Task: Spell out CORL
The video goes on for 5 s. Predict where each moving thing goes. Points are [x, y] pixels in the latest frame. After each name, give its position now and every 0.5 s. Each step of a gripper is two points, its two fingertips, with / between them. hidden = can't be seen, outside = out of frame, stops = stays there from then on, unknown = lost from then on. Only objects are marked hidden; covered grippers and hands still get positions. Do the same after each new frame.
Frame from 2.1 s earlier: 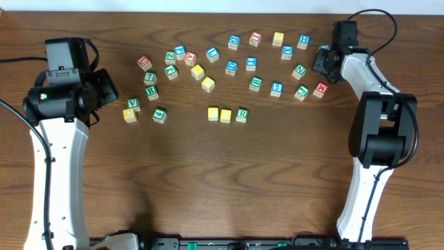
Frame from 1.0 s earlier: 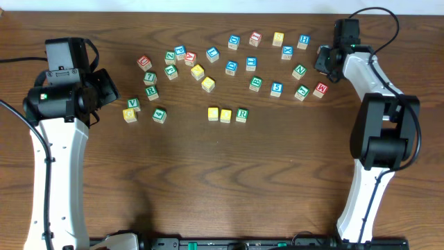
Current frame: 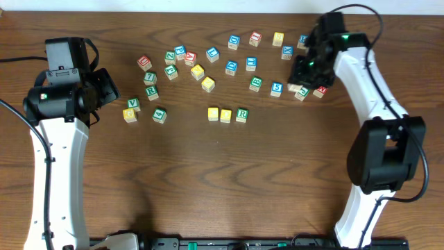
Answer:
blue letter L block: [295, 85] [272, 100] [261, 108] [260, 113] stops
robot's left gripper: [75, 98]/[103, 87] [75, 97]/[103, 86] [75, 97]/[103, 86] [75, 97]/[103, 86] [75, 97]/[103, 86] [75, 97]/[103, 86] [102, 106]/[126, 97] [168, 112]/[173, 111] [181, 118]/[182, 117] [189, 120]/[190, 120] [191, 118]/[192, 118]
robot's right gripper: [288, 83]/[294, 84] [263, 100]/[269, 100] [256, 108]/[262, 108] [257, 110]/[263, 110] [254, 112]/[265, 113] [254, 111]/[266, 111] [278, 91]/[292, 93] [277, 110]/[280, 110] [275, 115]/[275, 115] [271, 115]/[271, 115] [268, 114]/[269, 115]

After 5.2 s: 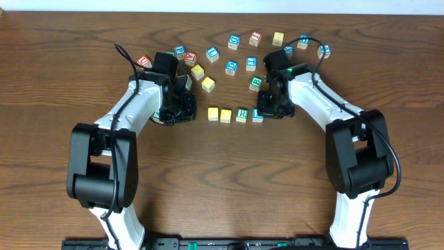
blue letter L block: [257, 115] [256, 115] [254, 115] [251, 115] stops
robot's left gripper: [191, 117]/[192, 117] [201, 116]/[202, 116] [202, 114]/[203, 114] [207, 116]/[208, 116] [207, 116]/[208, 116] [213, 117]/[214, 117] [212, 115]/[213, 115] [211, 115]/[212, 115] [205, 114]/[206, 114] [193, 110]/[194, 110] [135, 90]/[137, 90]
robot's right gripper: [265, 115]/[266, 115] [263, 115]/[265, 115] [262, 113]/[263, 114] [258, 113]/[260, 113] [255, 114]/[258, 114] [257, 113]/[260, 113] [257, 115]/[260, 115] [256, 115]/[260, 115] [258, 114]/[261, 115] [265, 114]/[268, 115] [240, 111]/[240, 111]

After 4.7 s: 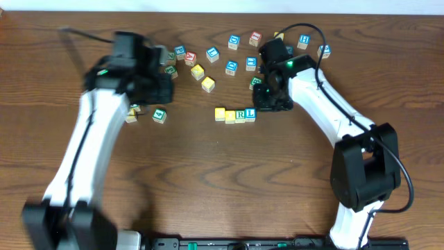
robot's left gripper: [166, 90]/[167, 90] [128, 94]/[129, 94] stops
robot's right gripper: [260, 107]/[262, 107] [229, 121]/[229, 121] [228, 126]/[228, 126] [228, 128]/[228, 128] [228, 125]/[228, 125] [229, 122]/[229, 122] [229, 120]/[229, 120] [229, 119]/[229, 119] [228, 119]/[228, 119] [232, 127]/[232, 127] [238, 124]/[238, 124]

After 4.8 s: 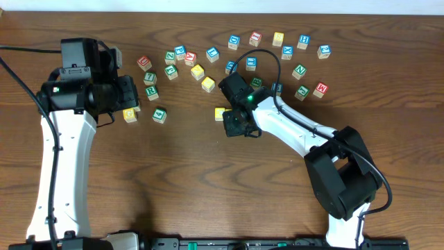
robot's right gripper: [237, 127]/[237, 127] [238, 122]/[238, 122] [236, 120]/[236, 120] [236, 120]/[236, 120] [249, 110]/[249, 110] [251, 122]/[251, 122] stops

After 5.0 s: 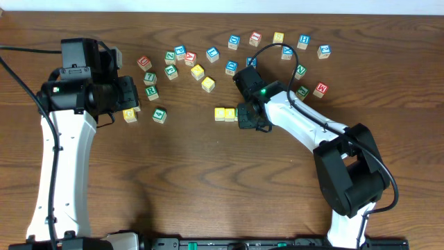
robot's left gripper: [127, 94]/[129, 94] [127, 94]/[129, 94] [127, 94]/[129, 94] [127, 94]/[129, 94] [128, 95]/[129, 94] [131, 97]/[132, 96] [137, 96]/[139, 96] stops
robot's right gripper: [252, 121]/[252, 121] [256, 111]/[256, 111] [262, 108]/[262, 108] [256, 108]/[256, 108] [254, 108]/[254, 108] [252, 103]/[253, 103] [260, 107]/[260, 107] [254, 111]/[254, 111] [253, 111]/[253, 111] [246, 92]/[246, 92] [242, 103]/[242, 103]

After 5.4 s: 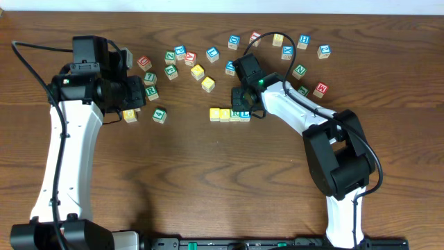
robot's right gripper: [242, 103]/[242, 103] [238, 91]/[240, 91] [216, 86]/[217, 86] [214, 92]/[214, 92] [212, 100]/[212, 100] [213, 102]/[213, 102] stops

